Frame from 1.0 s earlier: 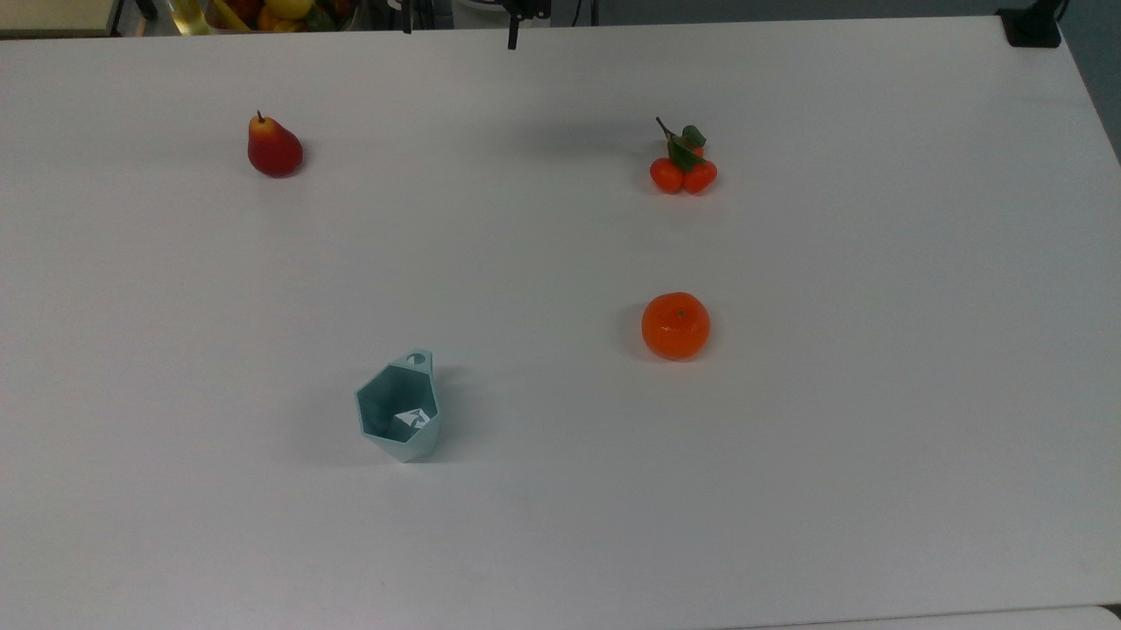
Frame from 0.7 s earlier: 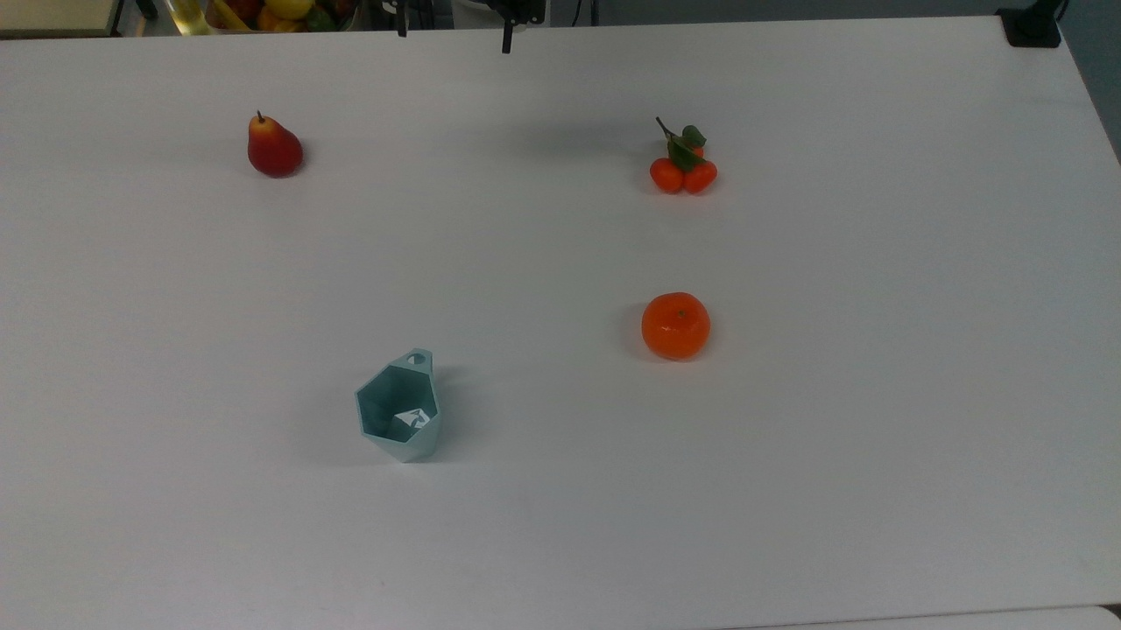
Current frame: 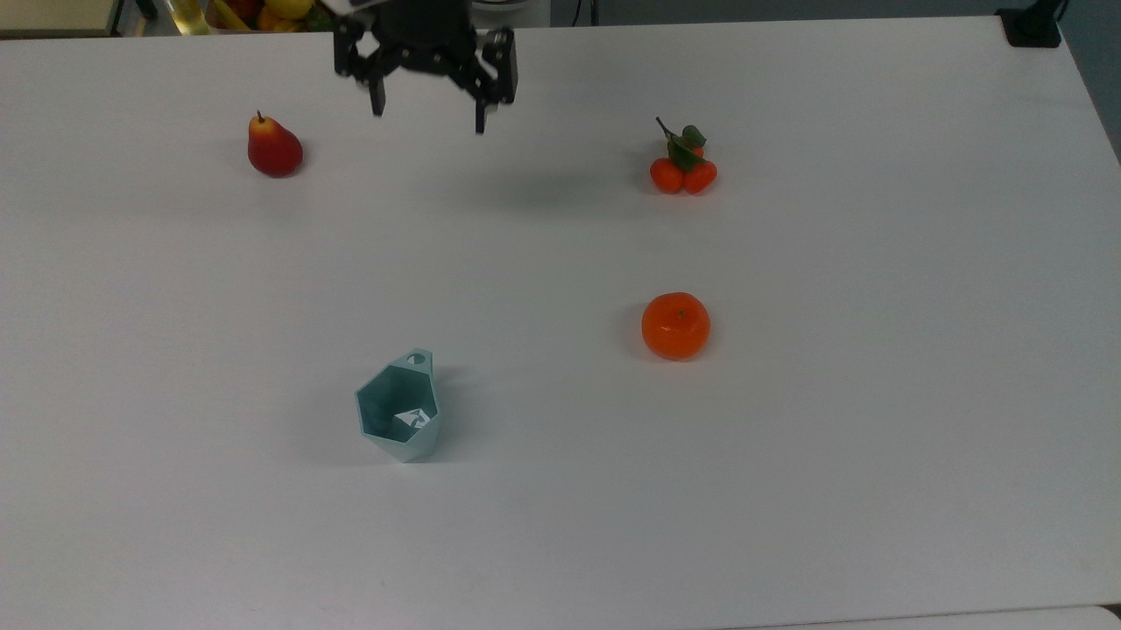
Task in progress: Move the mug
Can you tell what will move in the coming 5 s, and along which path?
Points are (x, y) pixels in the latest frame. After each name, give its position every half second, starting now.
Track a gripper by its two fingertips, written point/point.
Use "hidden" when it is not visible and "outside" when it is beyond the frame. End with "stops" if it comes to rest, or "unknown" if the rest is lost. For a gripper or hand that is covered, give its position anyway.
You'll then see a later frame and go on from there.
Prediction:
light blue hexagonal mug: (399, 408) (399, 408) (399, 408) (399, 408) (398, 417) (394, 397) (397, 310) (432, 231) (457, 217) stops
gripper: (383, 111)/(475, 126) (374, 257)/(460, 272) (378, 355)/(455, 367) (396, 371)/(441, 378) (408, 384)/(428, 387) (405, 380)/(426, 383) (399, 276)/(420, 280) (452, 194)/(470, 197) (449, 190)/(484, 197) (437, 162)/(508, 175) (411, 86)/(500, 103)

